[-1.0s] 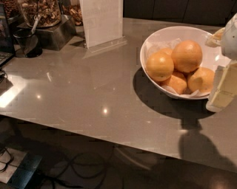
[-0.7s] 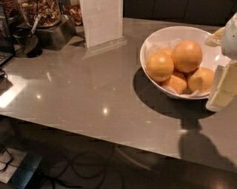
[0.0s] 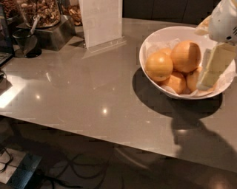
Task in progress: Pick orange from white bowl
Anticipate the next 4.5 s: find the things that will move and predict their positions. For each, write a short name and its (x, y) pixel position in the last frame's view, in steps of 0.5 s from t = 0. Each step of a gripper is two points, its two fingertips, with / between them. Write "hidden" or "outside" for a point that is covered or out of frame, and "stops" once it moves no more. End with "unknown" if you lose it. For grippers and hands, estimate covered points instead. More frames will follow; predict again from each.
large orange: (187, 56) (187, 56) (187, 56) (187, 56) (187, 56) (186, 57) (186, 57) (186, 55) (188, 48) (202, 53)
robot gripper: (202, 87)/(197, 32) (196, 80)/(191, 30) (190, 73)/(185, 28) (188, 78)/(185, 37) (185, 77)/(184, 42) (183, 74)/(184, 45) (183, 72)/(184, 46) (183, 69)/(184, 43) (183, 61)/(184, 32) (196, 68)/(197, 36)

